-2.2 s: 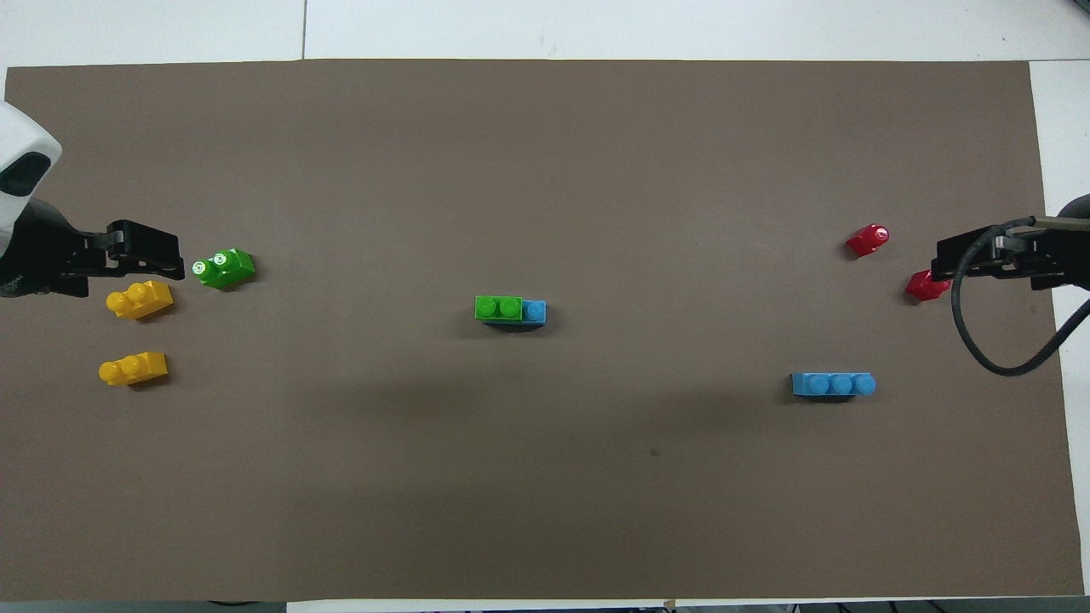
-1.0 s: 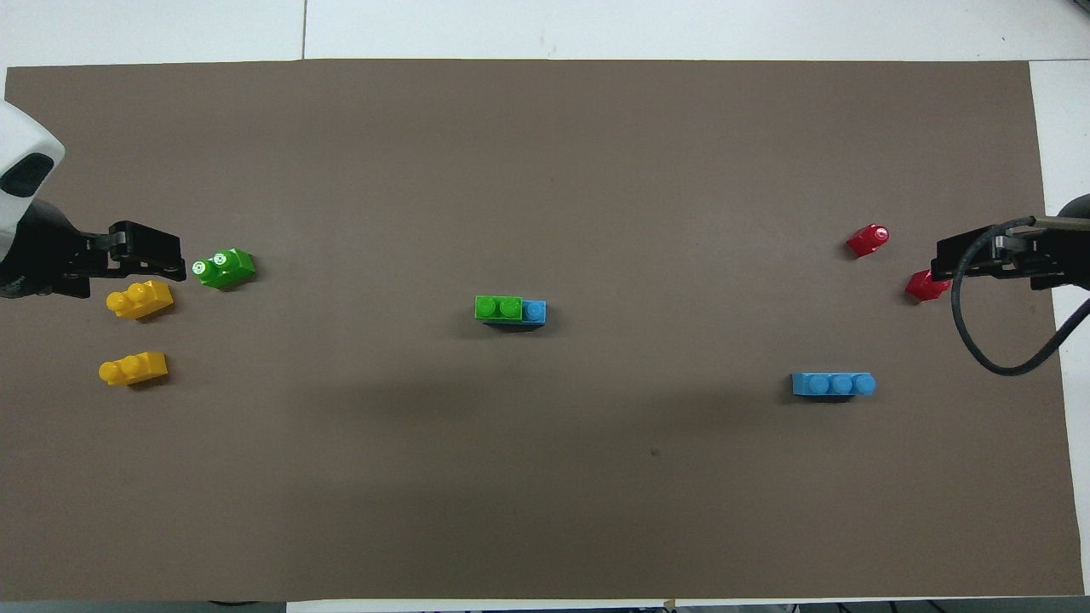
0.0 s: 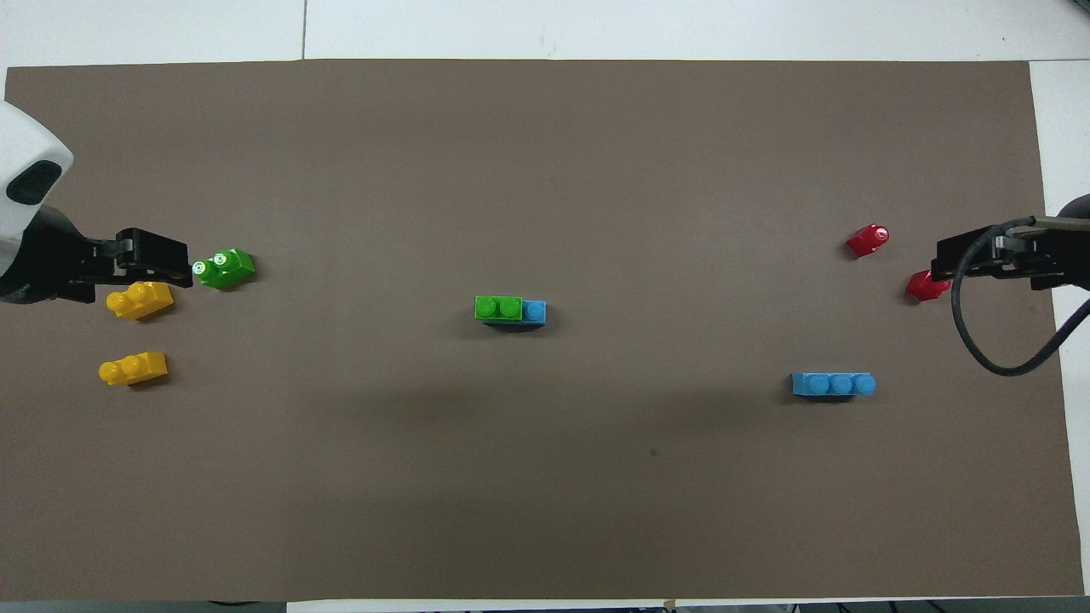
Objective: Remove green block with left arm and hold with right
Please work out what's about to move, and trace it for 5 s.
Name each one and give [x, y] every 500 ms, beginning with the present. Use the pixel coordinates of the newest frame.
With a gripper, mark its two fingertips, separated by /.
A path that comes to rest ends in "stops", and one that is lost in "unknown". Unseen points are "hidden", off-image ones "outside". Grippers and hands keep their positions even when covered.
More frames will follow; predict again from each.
robot's left gripper: [181, 274]/[89, 290] [187, 277]/[97, 301] [267, 264]/[187, 308] [337, 237]/[279, 297] [385, 219]/[347, 287] [410, 212]/[390, 281] [411, 226]/[398, 295] [424, 225]/[420, 295] [475, 240]/[472, 309] [464, 255]/[464, 321] [462, 261]/[467, 325]
robot's right gripper: [1034, 277]/[939, 270] [1034, 277]/[939, 270] [1034, 277]/[939, 270] [1046, 278]/[952, 269] [1038, 279]/[944, 270] [954, 312]/[881, 259] [826, 335]/[785, 262] [732, 328]/[715, 254] [674, 330]/[665, 262] [629, 343]/[618, 278] [603, 340]/[597, 275]

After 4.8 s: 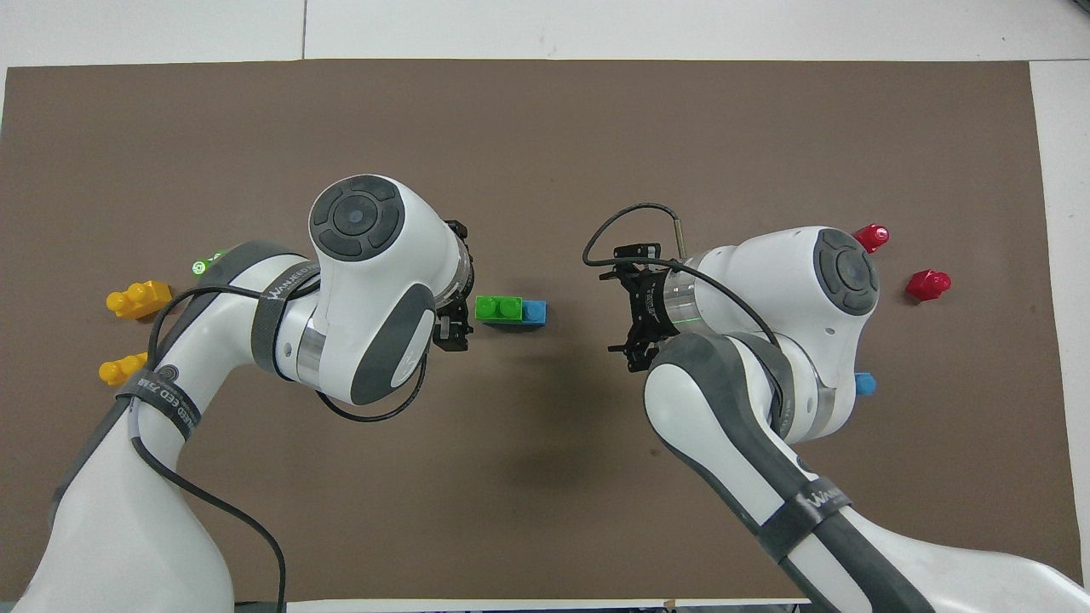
robot's left gripper: [463, 260]/[464, 325] [471, 267]/[477, 330] [480, 267]/[487, 329] [485, 267]/[493, 329] [493, 274]/[499, 336] [493, 275]/[500, 337] [496, 280]/[502, 340] [497, 282]/[503, 339] [498, 286]/[503, 335] [500, 294]/[503, 326] [494, 296]/[496, 320]
robot's right gripper: [613, 344]/[605, 279] [590, 343]/[583, 278] [573, 340]/[568, 278] [561, 338]/[556, 277] [545, 353]/[539, 293] [539, 355]/[534, 295] [536, 350]/[532, 292] [538, 340]/[535, 295] [537, 323]/[536, 301] stops

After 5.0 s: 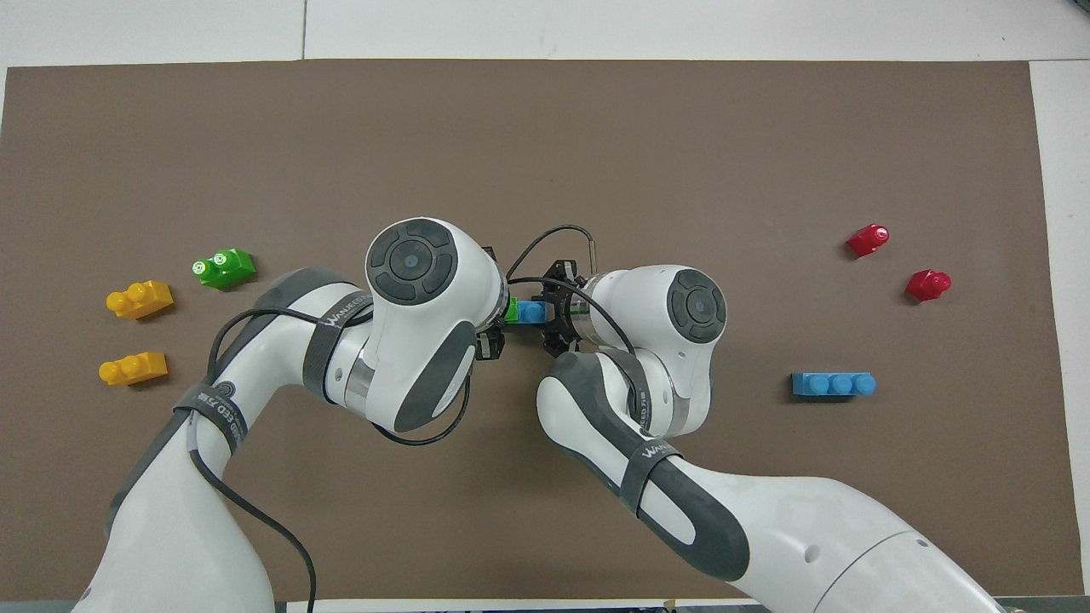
green block: [494, 310] [429, 300] [323, 320] [245, 336] [218, 346] [209, 352] [220, 358] stops
long blue block: [513, 312] [515, 305] [593, 262] [732, 259] [818, 278] [790, 289] [778, 291] stops
robot's left gripper: [496, 297]/[497, 320] [426, 288]/[423, 314] [326, 308]/[312, 331] [241, 321]/[219, 337] [235, 342]/[211, 346] [218, 352]/[194, 354] [230, 356]/[207, 360] [238, 362]/[213, 368] [244, 343]/[181, 358] [186, 308]/[109, 323] [116, 285]/[21, 302]
robot's right gripper: [537, 321]/[537, 299] [537, 312]/[536, 289] [613, 269]/[610, 244] [753, 269]/[748, 245] [844, 291]/[840, 268] [809, 301]/[806, 278] [795, 299]/[791, 278] [799, 306]/[793, 267] [817, 295]/[807, 243] [887, 270]/[852, 215] [1005, 240]/[921, 222]

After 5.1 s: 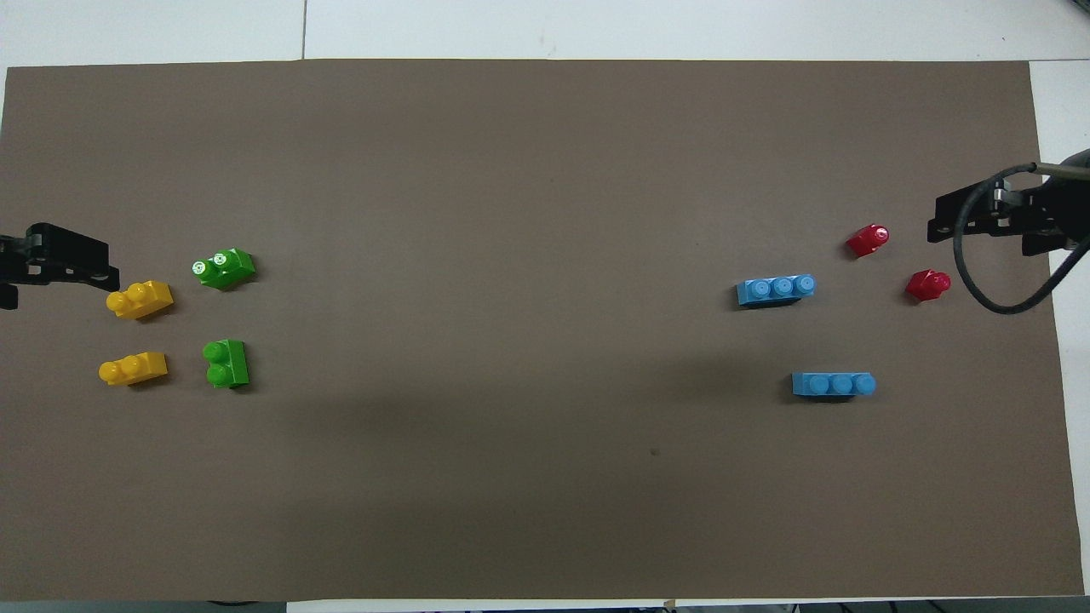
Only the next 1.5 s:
robot's left gripper: [107, 280]/[10, 298] [150, 274]/[57, 286] [173, 256]/[81, 262] [148, 244]/[55, 252]
robot's right gripper: [1023, 242]/[934, 230] [1051, 256]/[955, 250] stops

